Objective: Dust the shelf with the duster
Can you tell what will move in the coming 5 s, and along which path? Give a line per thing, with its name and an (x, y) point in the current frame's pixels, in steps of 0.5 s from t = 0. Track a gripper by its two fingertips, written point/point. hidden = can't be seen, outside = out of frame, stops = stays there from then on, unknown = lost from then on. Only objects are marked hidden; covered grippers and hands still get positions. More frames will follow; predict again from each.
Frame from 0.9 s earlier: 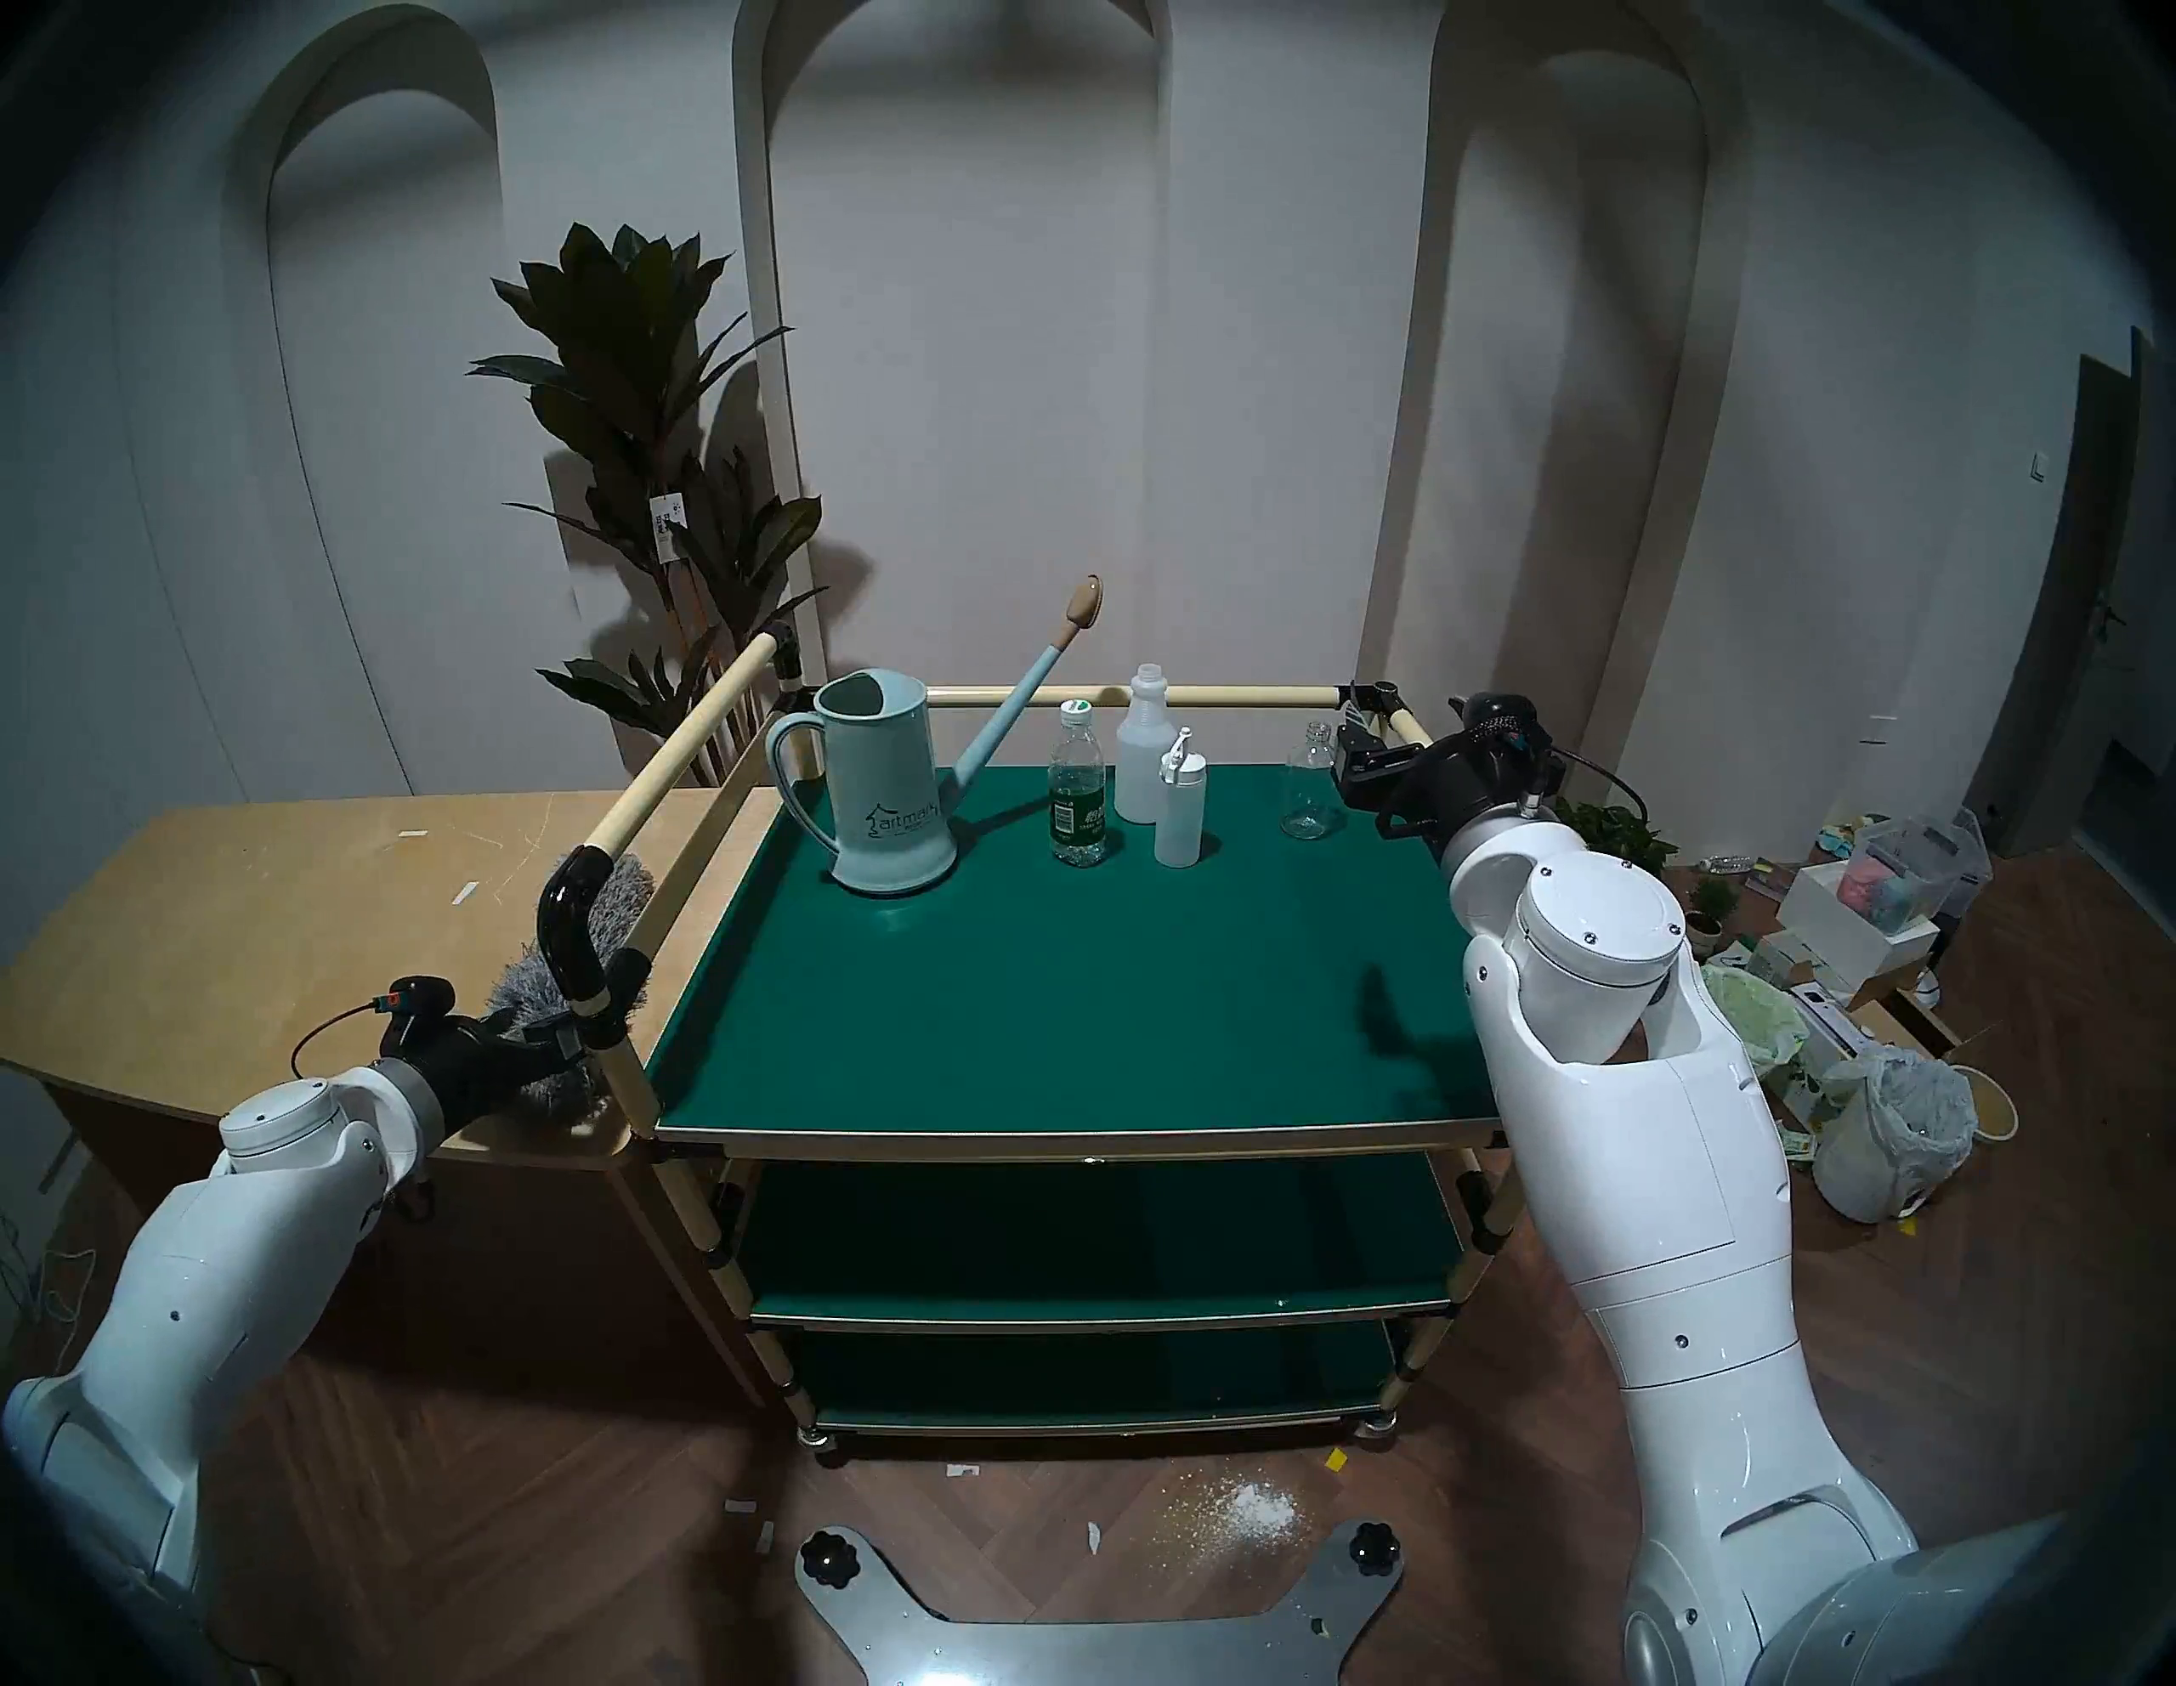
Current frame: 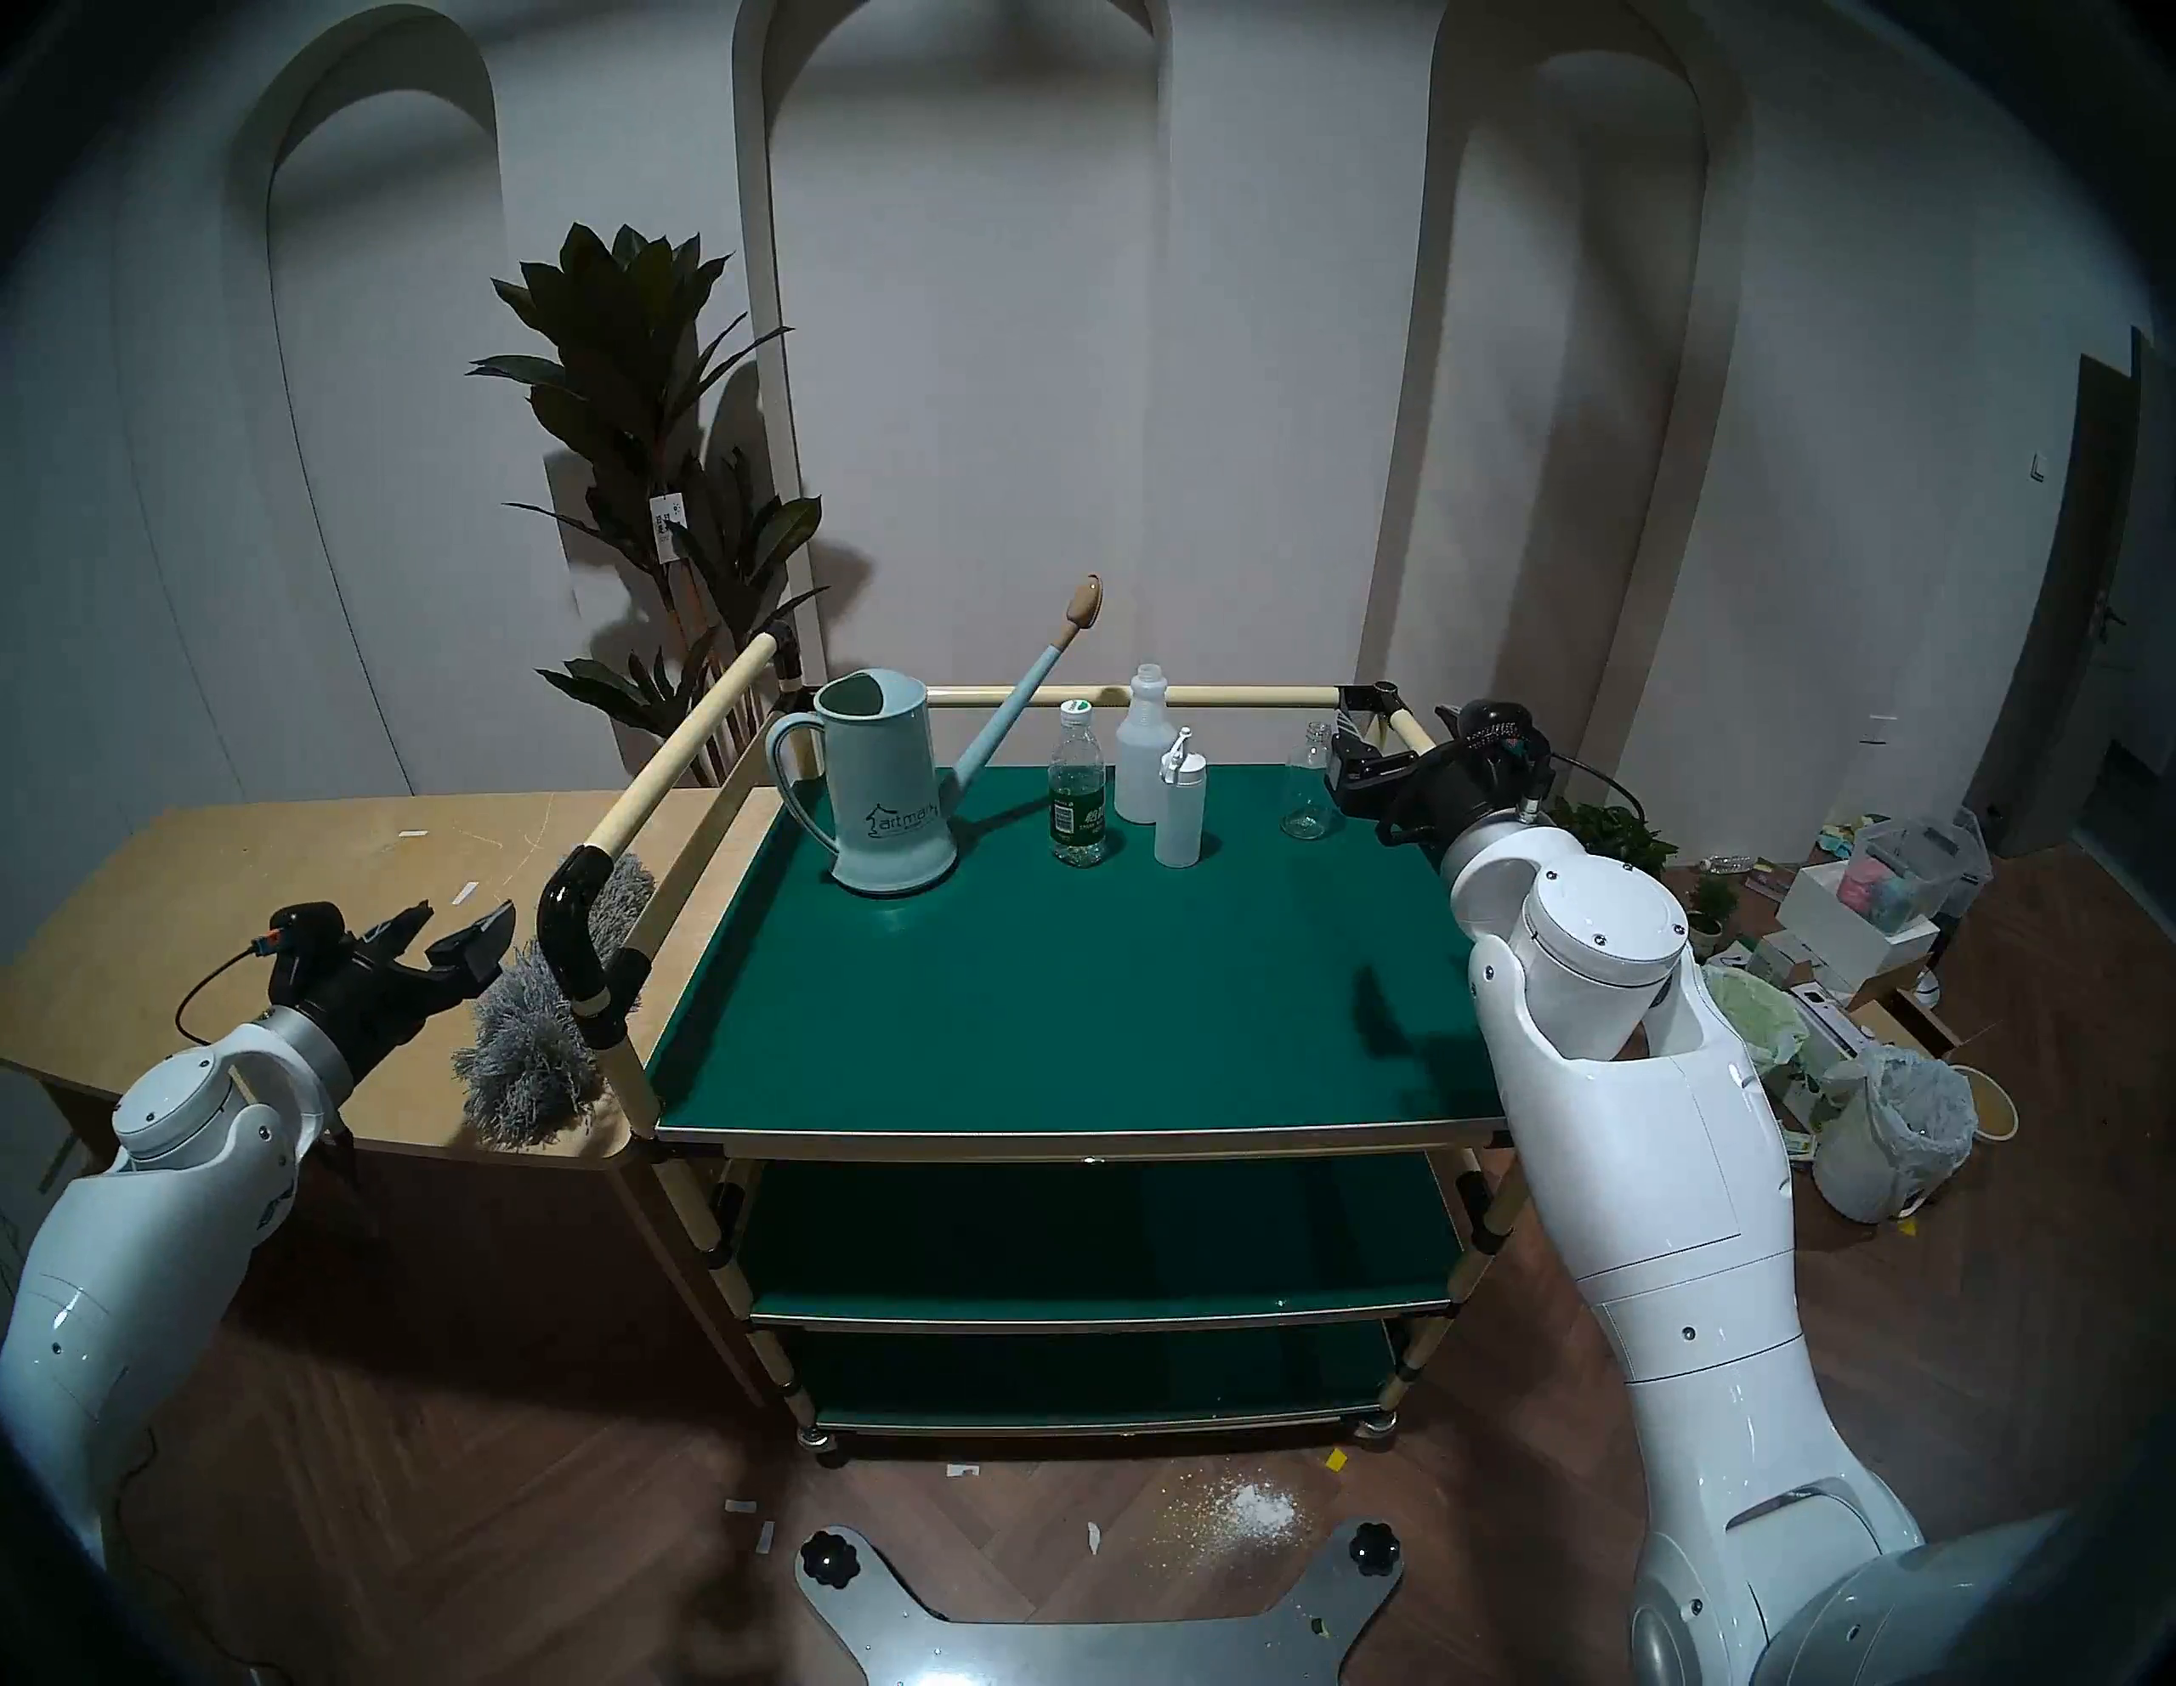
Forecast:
robot's left gripper: (418, 915)/(496, 912) (323, 848)/(410, 839) (312, 684)/(412, 685) (436, 664)/(550, 672) (488, 661)/(611, 668) (576, 668)/(696, 680) (615, 655)/(730, 662) (670, 655)/(779, 654) (726, 645)/(829, 636) (764, 643)/(861, 629) (810, 663)/(904, 651)
robot's right gripper: (1421, 705)/(1325, 711) (1413, 707)/(1318, 713) (1403, 710)/(1310, 715) (1391, 726)/(1297, 732) (1416, 716)/(1320, 716) (1394, 733)/(1299, 730) (1381, 751)/(1287, 743) (1345, 766)/(1253, 756) (1327, 771)/(1236, 759) (1307, 778)/(1218, 762) (1286, 784)/(1201, 773)

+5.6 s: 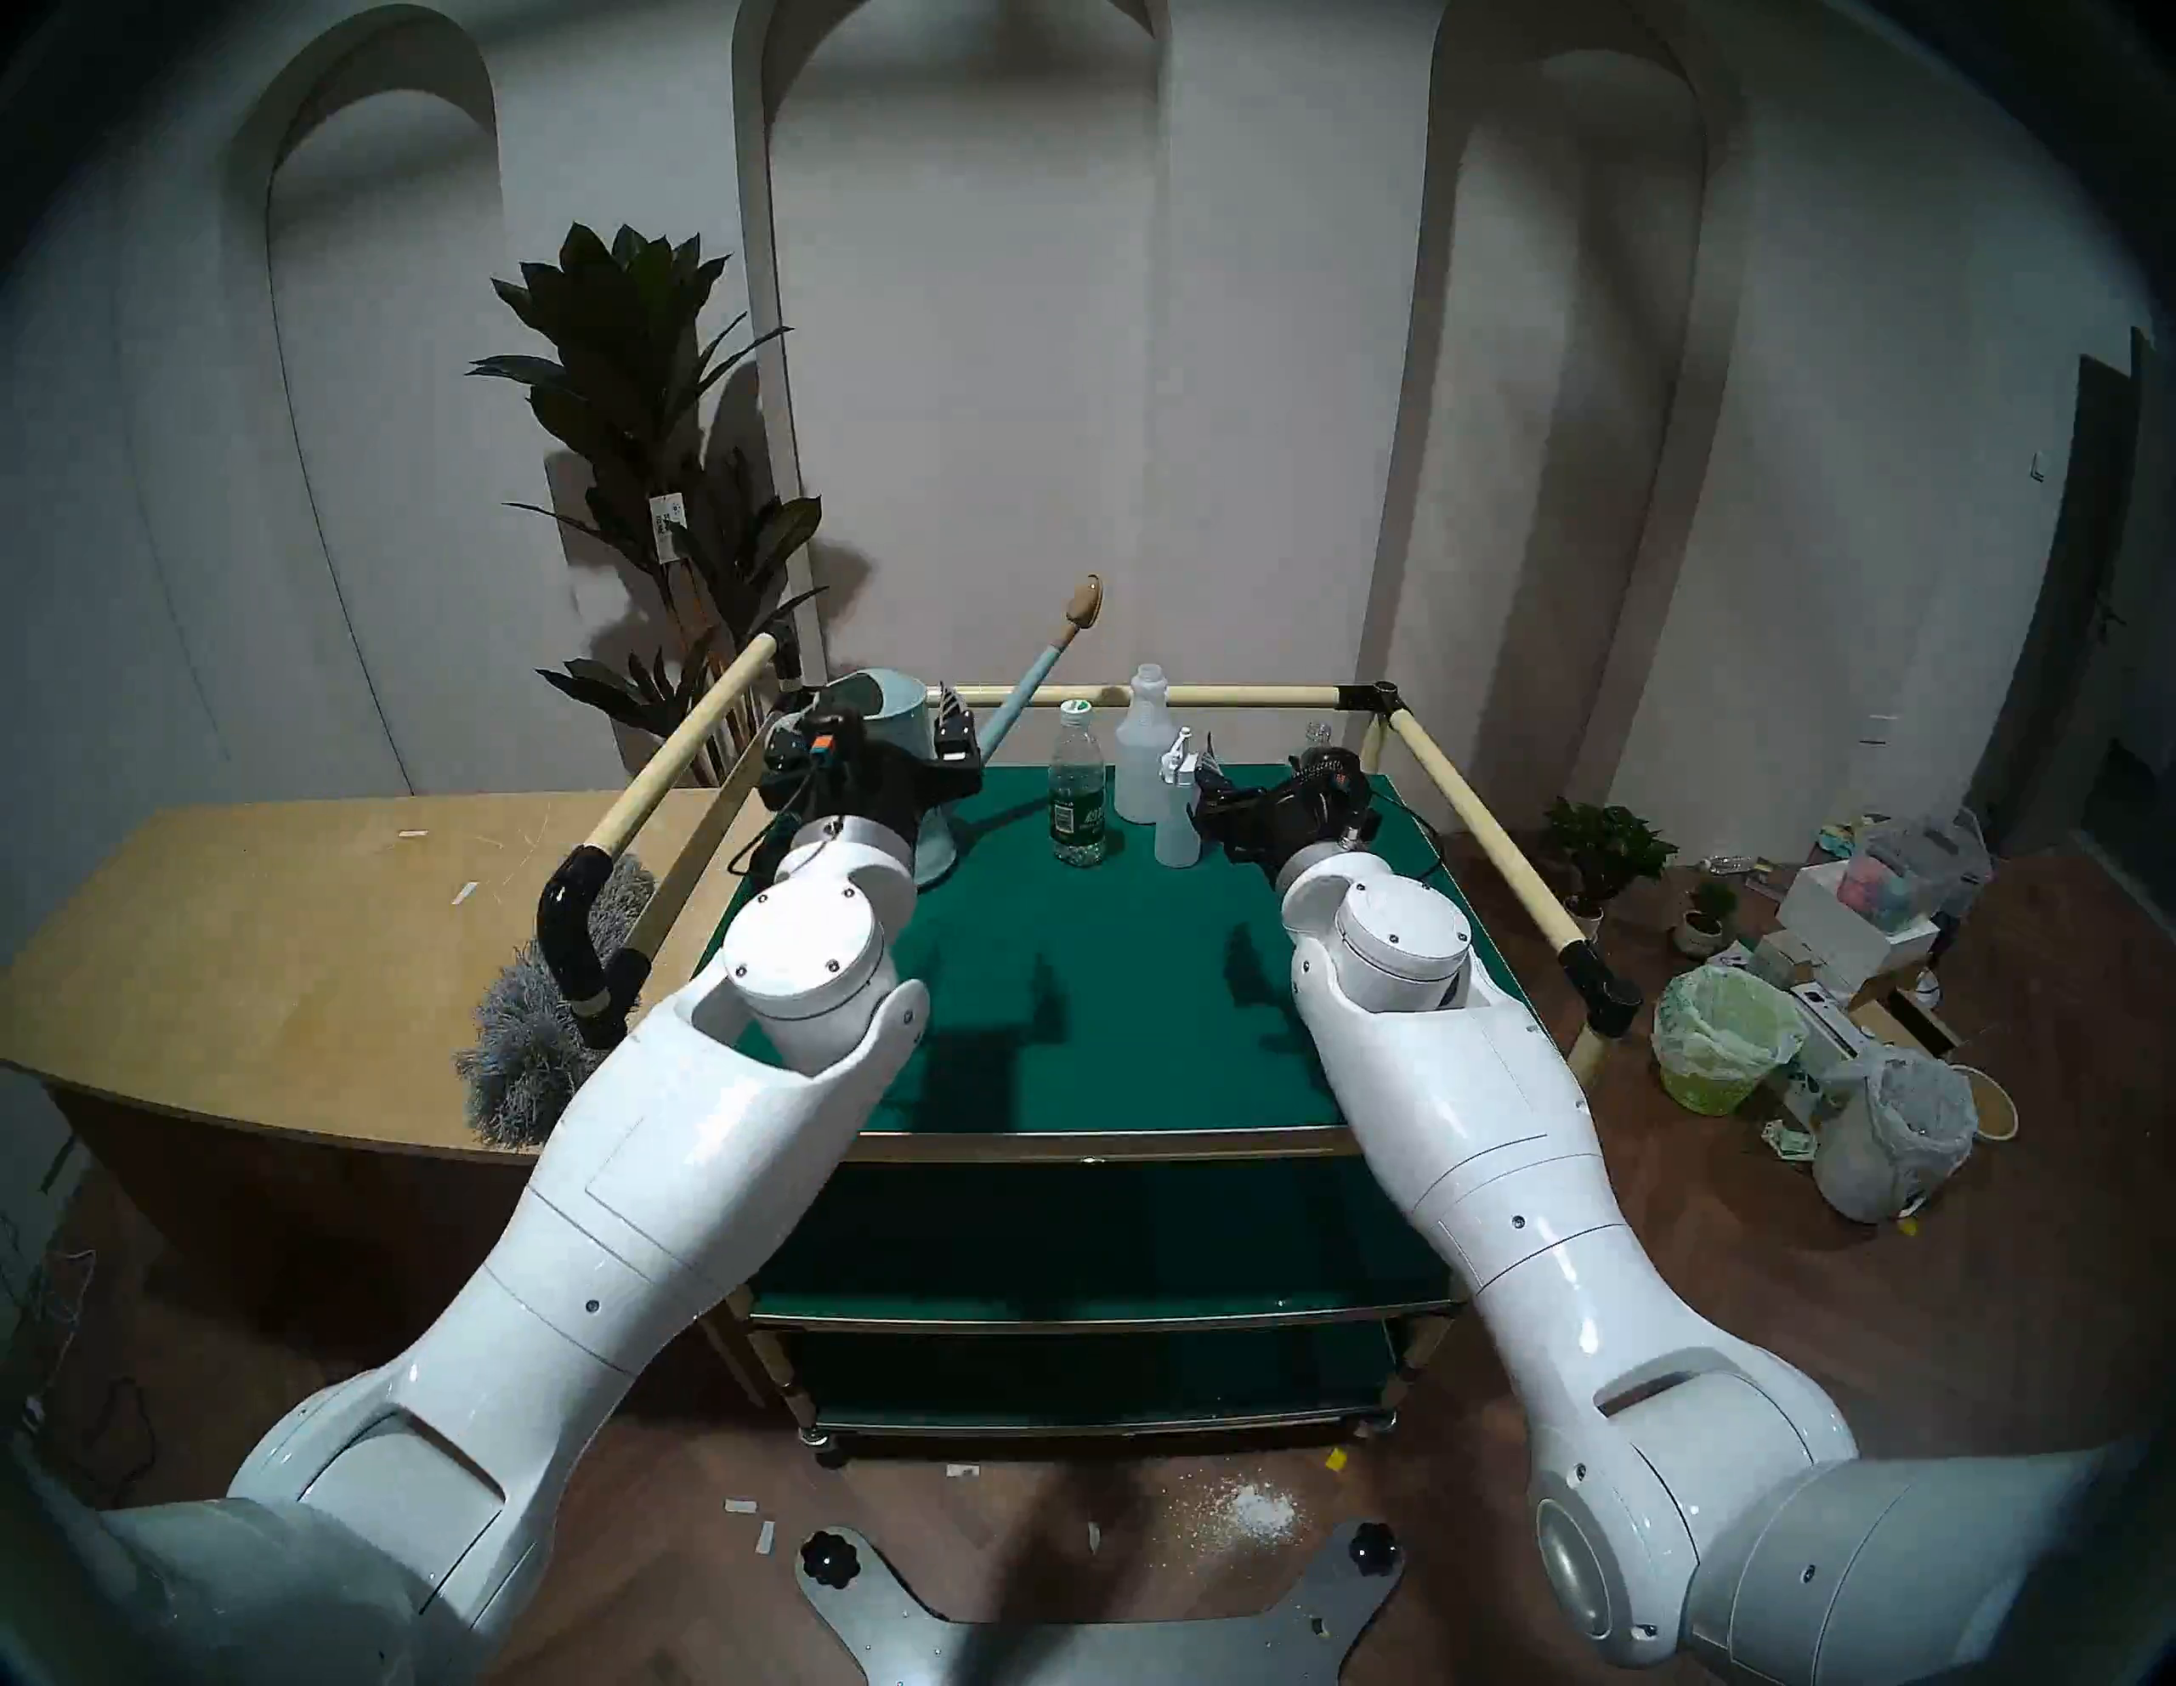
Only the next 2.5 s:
robot's left gripper: (822, 707)/(926, 698) (814, 757)/(914, 748) (809, 773)/(904, 771) stops

